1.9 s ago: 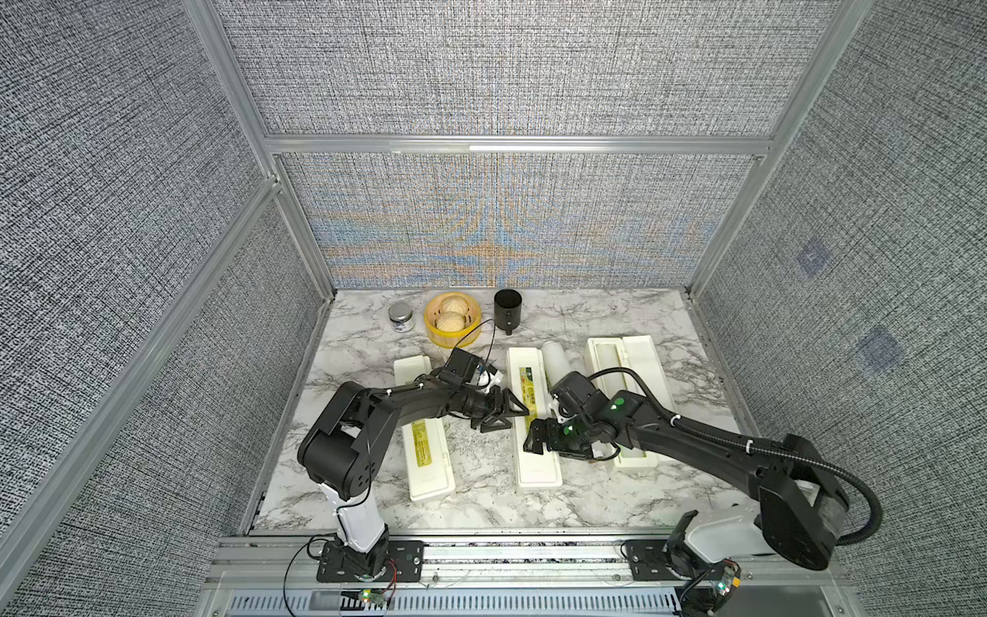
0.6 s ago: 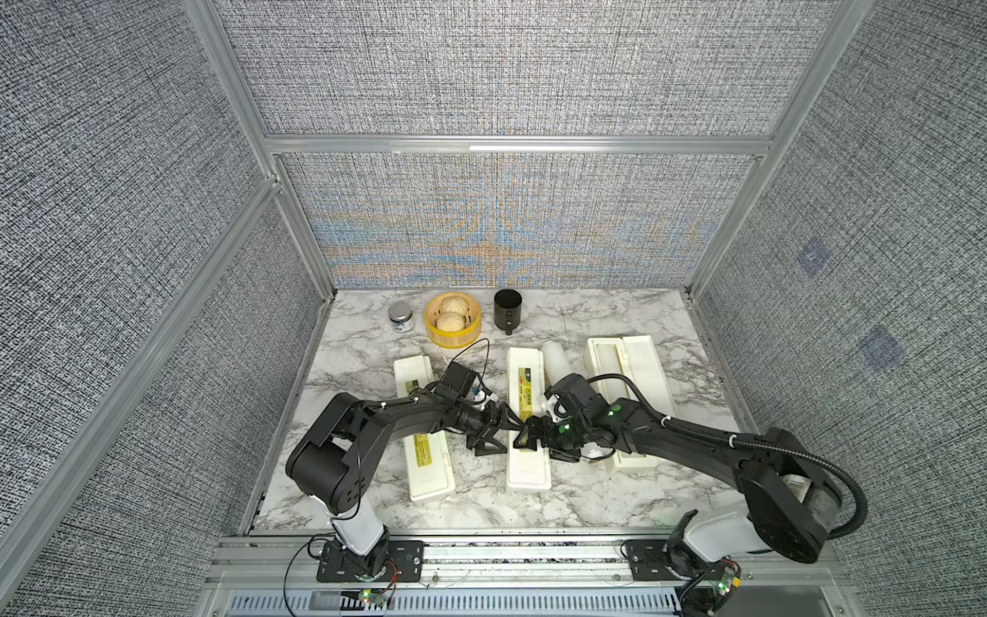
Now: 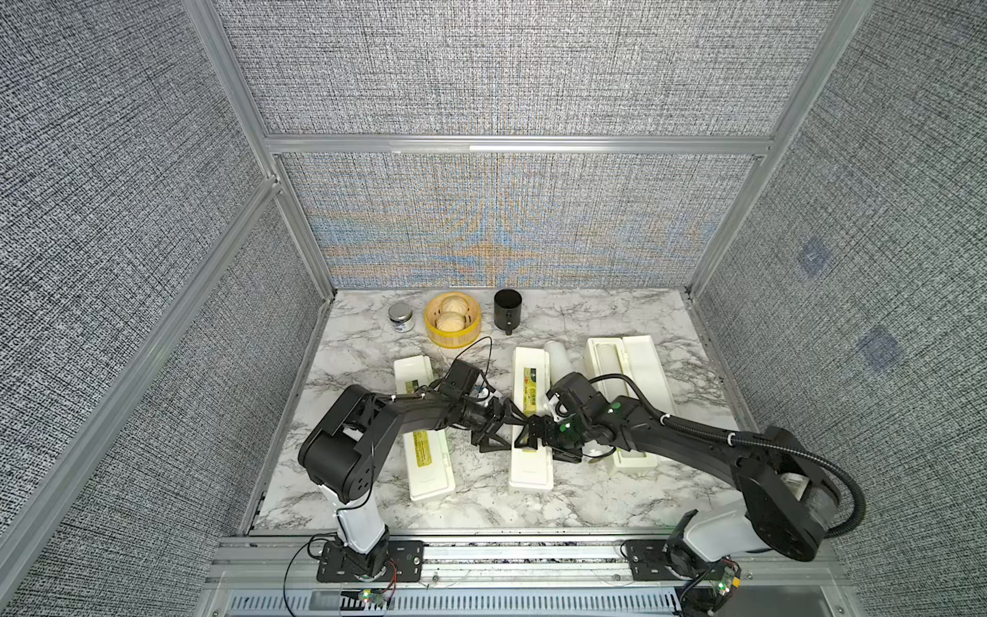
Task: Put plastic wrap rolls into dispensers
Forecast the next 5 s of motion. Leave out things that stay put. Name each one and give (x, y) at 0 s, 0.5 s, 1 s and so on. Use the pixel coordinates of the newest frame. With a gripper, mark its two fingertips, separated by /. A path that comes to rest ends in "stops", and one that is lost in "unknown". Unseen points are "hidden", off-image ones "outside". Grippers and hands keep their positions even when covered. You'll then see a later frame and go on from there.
robot's right gripper: (513, 448)/(542, 458) (513, 453)/(543, 465) (513, 449)/(542, 459) (524, 431)/(553, 441) (524, 427)/(554, 434) (534, 393)/(567, 401) (521, 381)/(552, 389) (514, 384)/(545, 390) (525, 385)/(557, 389) (533, 451)/(561, 459) (526, 452)/(549, 462)

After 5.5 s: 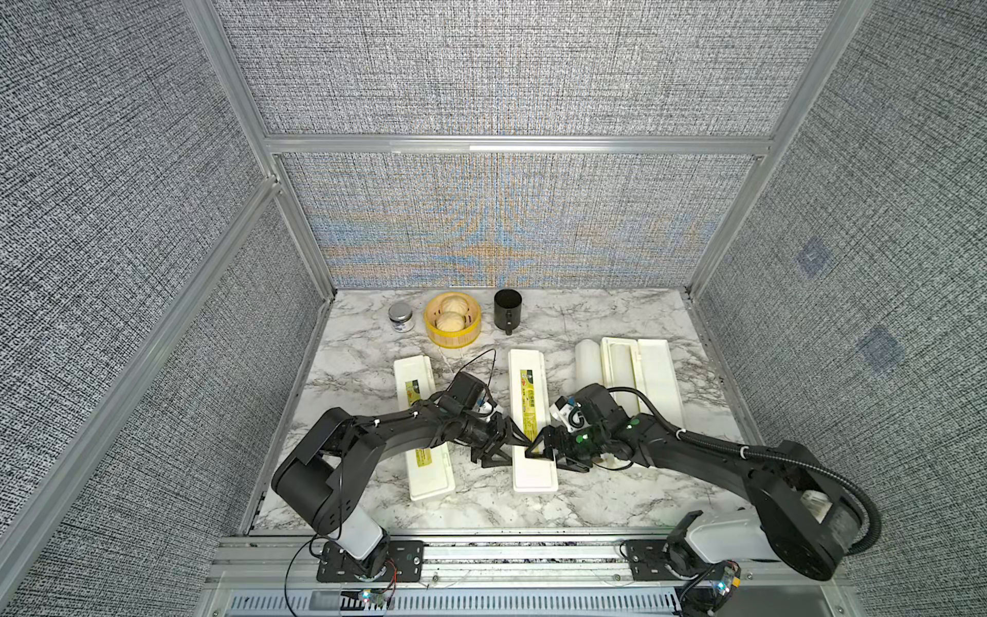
robot's left gripper: (516, 463)/(532, 447) (513, 451)/(529, 436) (509, 416)/(525, 401) (515, 396)/(528, 382) (517, 399)/(527, 384) (507, 389)/(518, 375) (492, 386)/(505, 372) (488, 402)/(501, 387) (495, 404)/(508, 389) (506, 404)/(520, 389) (510, 401)/(524, 386)
robot's right gripper: (525, 455)/(548, 464) (536, 434)/(560, 444) (539, 393)/(560, 405) (529, 370)/(543, 382) (527, 365)/(539, 377) (527, 371)/(541, 383) (531, 393)/(562, 393) (526, 421)/(560, 413) (526, 419)/(558, 415) (522, 417)/(555, 414) (527, 415)/(562, 408)

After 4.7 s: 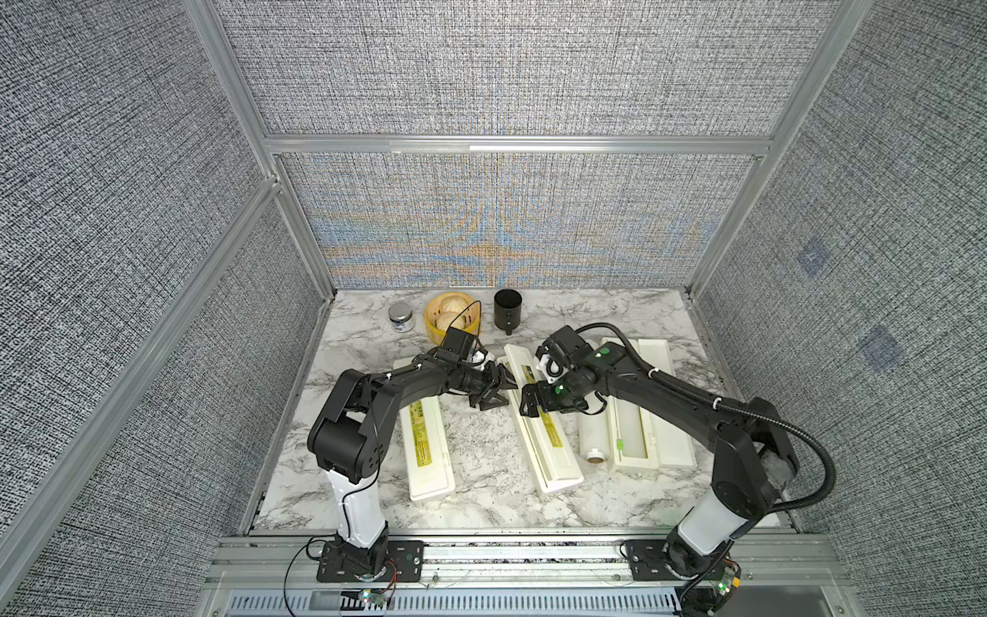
white dispenser base: (423, 426) (423, 426) (423, 426) (423, 426) (423, 426) (423, 426) (423, 426) (429, 426) (436, 424) (443, 422) (450, 420)
white dispenser lid with yellow label: (423, 426) (423, 426) (423, 426) (423, 426) (423, 426) (423, 426) (423, 426) (429, 424) (436, 423) (443, 421) (450, 419)
robot's left gripper: (509, 402)/(523, 387) (510, 402)/(524, 387) (508, 409)/(521, 394) (509, 411)/(522, 397) (499, 400)/(511, 387) (490, 385)/(504, 371) (424, 385)/(445, 369) (402, 422)/(425, 402) (433, 421)/(448, 398) (403, 426)/(422, 402) (389, 432)/(407, 407)
robot's right gripper: (520, 413)/(555, 409) (534, 410)/(568, 405) (559, 401)/(594, 400) (539, 428)/(567, 428) (510, 405)/(536, 408) (512, 396)/(542, 395) (481, 412)/(515, 401) (456, 422)/(489, 407) (449, 424)/(483, 409) (439, 429)/(473, 412) (437, 437)/(473, 419)

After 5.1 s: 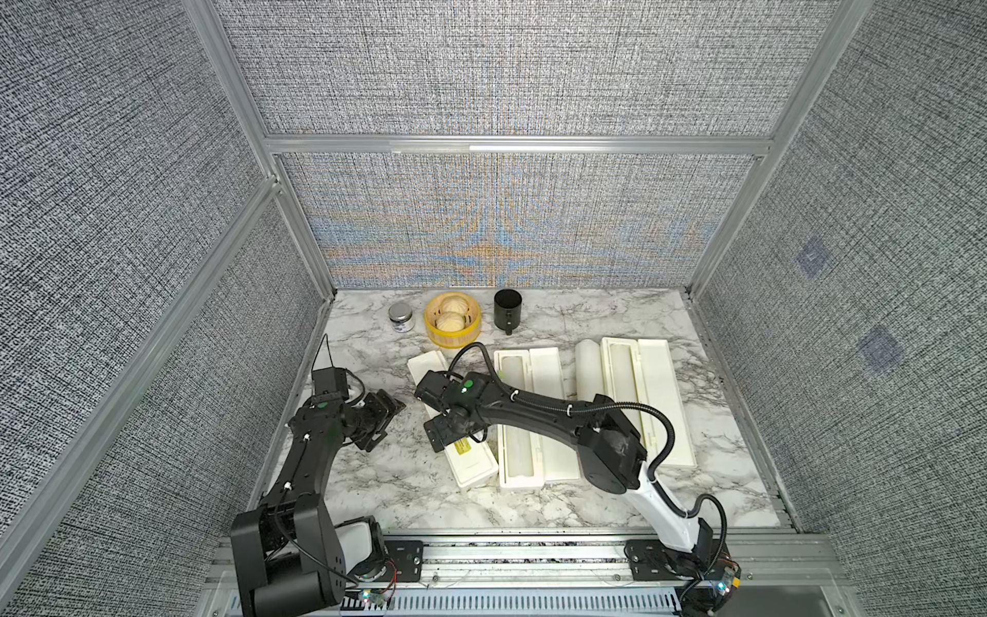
white dispenser base: (452, 420) (461, 406) (477, 380) (478, 378) (476, 378) (475, 379) (477, 384) (479, 388) (481, 392) (478, 393) (471, 389)
white dispenser lid with yellow label: (452, 418) (467, 400) (495, 372) (498, 367) (496, 367) (495, 369) (498, 374) (500, 379) (503, 384) (509, 383) (515, 383)
robot's left gripper: (387, 432)/(404, 406) (393, 412)/(407, 387) (425, 361)/(429, 341) (441, 339)/(442, 323) (453, 342)/(453, 325) (450, 334)/(446, 318) (451, 338)/(449, 322) (458, 346)/(456, 331) (464, 355)/(462, 341) stops
robot's right gripper: (439, 439)/(474, 422) (448, 419)/(480, 410) (474, 385)/(492, 390) (480, 390)/(488, 396) (476, 390)/(484, 398) (474, 391)/(483, 399) (470, 391)/(481, 399) (465, 377)/(470, 387) (468, 373)/(473, 384) (470, 372)/(476, 383) (483, 369)/(489, 380)

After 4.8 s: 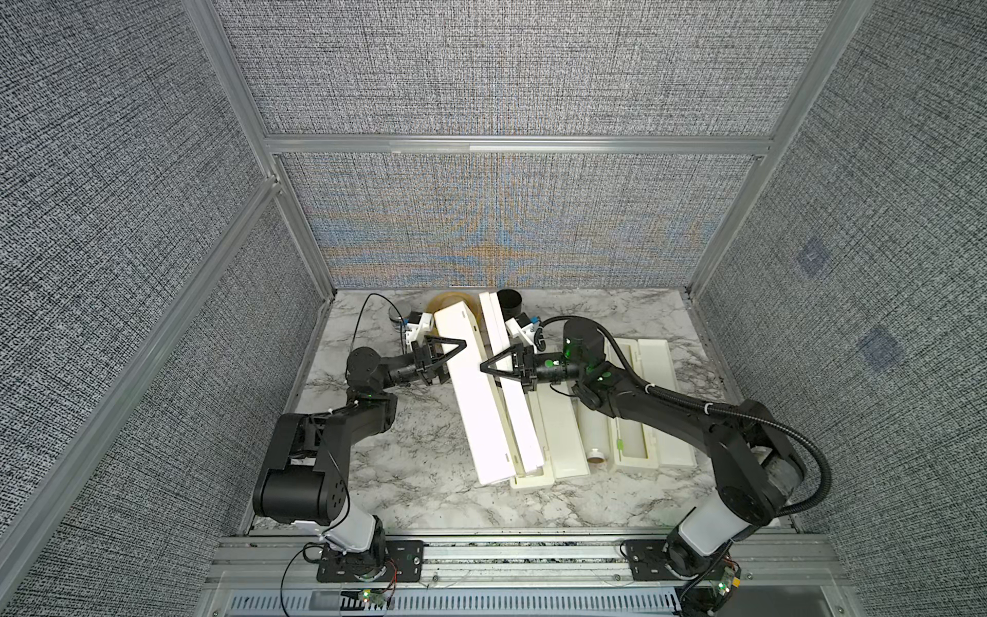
white dispenser base: (477, 393) (461, 384) (440, 377) (418, 370) (401, 368) (384, 366) (380, 364) (380, 362) (373, 357) stops
white dispenser lid with yellow label: (512, 383) (515, 385) (509, 396) (503, 407) (488, 414) (473, 420) (470, 422) (470, 424) (465, 431) stops
robot's left gripper: (469, 358)/(465, 345) (456, 353)/(452, 338) (437, 341)/(443, 326) (382, 349)/(398, 328) (345, 355)/(356, 330) (342, 356)/(351, 330) (343, 356)/(351, 330) (343, 355)/(349, 328) (343, 350)/(344, 325) (338, 339)/(340, 317) (339, 341)/(339, 318)
robot's right gripper: (480, 368)/(485, 379) (492, 369)/(508, 376) (509, 393)/(538, 394) (470, 401)/(501, 398) (447, 398)/(478, 399) (452, 407)/(487, 408) (450, 404)/(486, 404) (448, 413)/(484, 407) (440, 425)/(475, 414) (439, 432)/(471, 415) (440, 426)/(471, 404)

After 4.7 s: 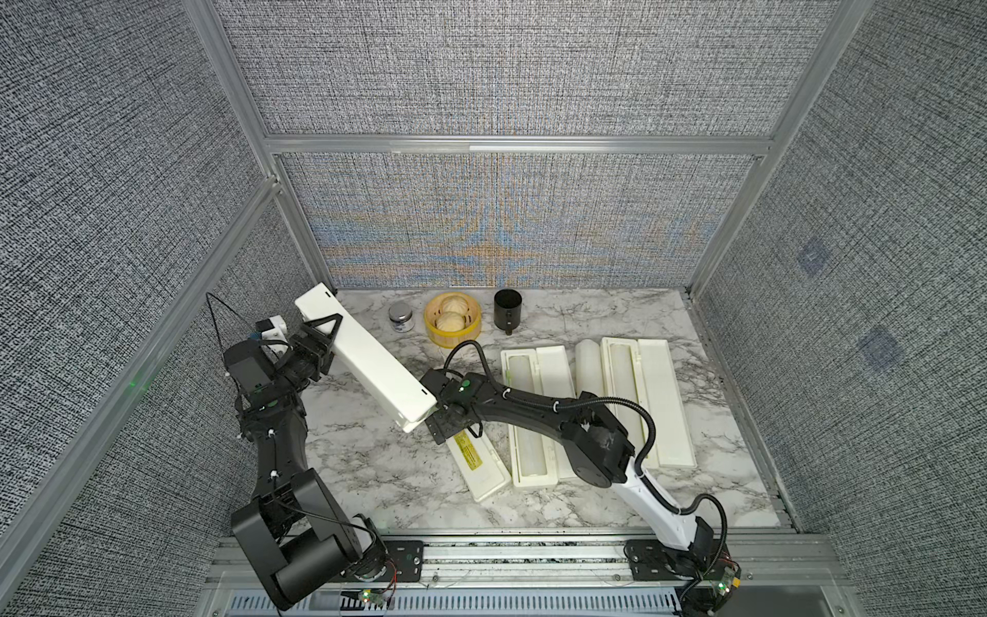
white dispenser base: (365, 356) (366, 355) (368, 356) (373, 359) (370, 359) (367, 358) (378, 361) (407, 370) (431, 371) (440, 362) (443, 368)
robot's left gripper: (337, 339)/(340, 317) (339, 341)/(339, 318) (350, 334)/(346, 312) (354, 339)/(350, 317) (352, 339)/(346, 317) (350, 338)/(344, 316) (353, 341)/(348, 319) (397, 346)/(399, 326) (429, 344)/(432, 326) (436, 330)/(432, 314) (416, 327)/(425, 307)
robot's right gripper: (440, 432)/(472, 412) (444, 423)/(474, 401) (455, 431)/(487, 413) (450, 432)/(482, 416) (448, 432)/(476, 413) (451, 429)/(479, 408) (462, 426)/(494, 405) (478, 378)/(502, 373) (433, 377)/(442, 382) (432, 376)/(433, 377) (447, 375)/(448, 375)

